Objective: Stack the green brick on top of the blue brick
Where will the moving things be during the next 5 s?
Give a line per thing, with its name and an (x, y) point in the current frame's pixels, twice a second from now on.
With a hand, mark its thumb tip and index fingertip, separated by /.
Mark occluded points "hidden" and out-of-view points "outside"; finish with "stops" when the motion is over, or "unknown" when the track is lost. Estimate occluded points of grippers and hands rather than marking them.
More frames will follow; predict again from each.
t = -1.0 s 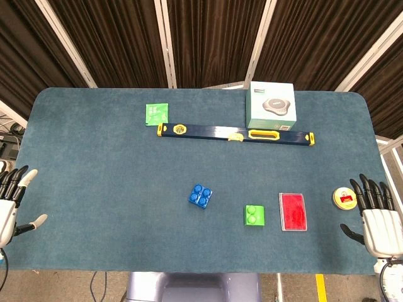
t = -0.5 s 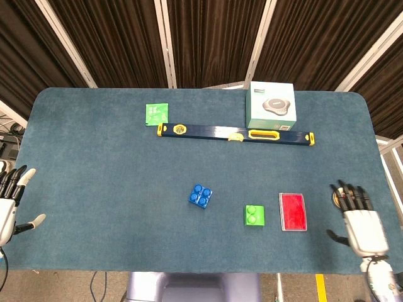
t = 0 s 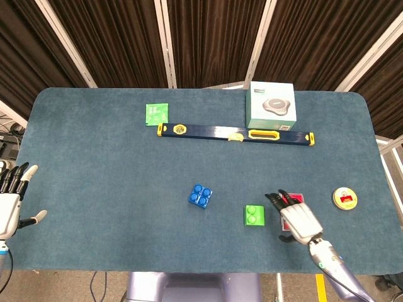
green toy brick: (254, 215) (254, 216) (252, 217) (237, 209) (210, 202) (205, 201) (202, 201) (200, 197) stops
left robot hand: (46, 211)/(37, 166) (46, 211)/(37, 166) (47, 211)/(38, 166) (45, 213)/(36, 167) (35, 213)/(23, 166) (32, 212)/(19, 166) (32, 211)/(18, 165) stops
right robot hand: (280, 237)/(266, 195) (263, 234)/(249, 197) (256, 230)/(244, 205) (242, 220)/(227, 198) (209, 207)/(192, 196) (203, 204)/(184, 199) (200, 203)/(181, 199) (198, 200)/(179, 196) stops

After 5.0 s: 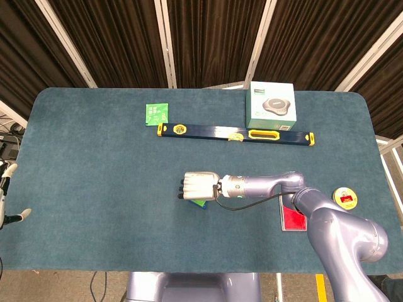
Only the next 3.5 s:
right robot hand: (197, 199)/(178, 196) (200, 199)/(182, 197) (202, 199)/(184, 197) (202, 199)/(183, 198) (201, 199)/(179, 196) (211, 190)/(188, 184) (259, 170)/(240, 149) (324, 187)/(322, 140)

